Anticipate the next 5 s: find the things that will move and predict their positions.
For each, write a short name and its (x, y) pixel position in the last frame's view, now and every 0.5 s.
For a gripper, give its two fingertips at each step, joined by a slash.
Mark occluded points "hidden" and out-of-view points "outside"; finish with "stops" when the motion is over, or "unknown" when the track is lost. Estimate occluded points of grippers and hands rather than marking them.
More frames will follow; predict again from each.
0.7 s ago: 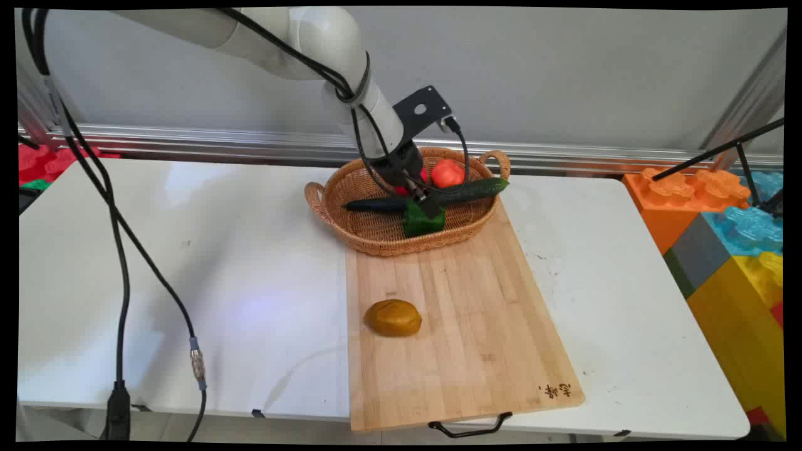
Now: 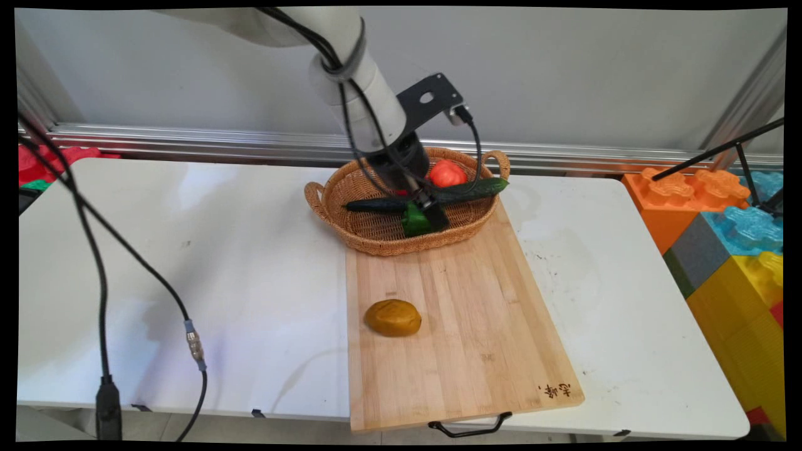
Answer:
yellow-brown potato: (393, 318) (393, 318) (393, 318) (393, 318) (393, 318) (395, 317) (403, 304) (406, 251) (382, 197) (363, 191) (367, 195)
black robot gripper: (441, 229)/(431, 189) (405, 268)/(399, 222) (383, 299)/(381, 250) (383, 320)/(383, 271) (382, 341)/(386, 292) (390, 337)/(393, 298) (402, 321)/(402, 290) (406, 268)/(403, 238) (383, 211)/(379, 185) (366, 204)/(362, 180) (371, 209)/(366, 185)

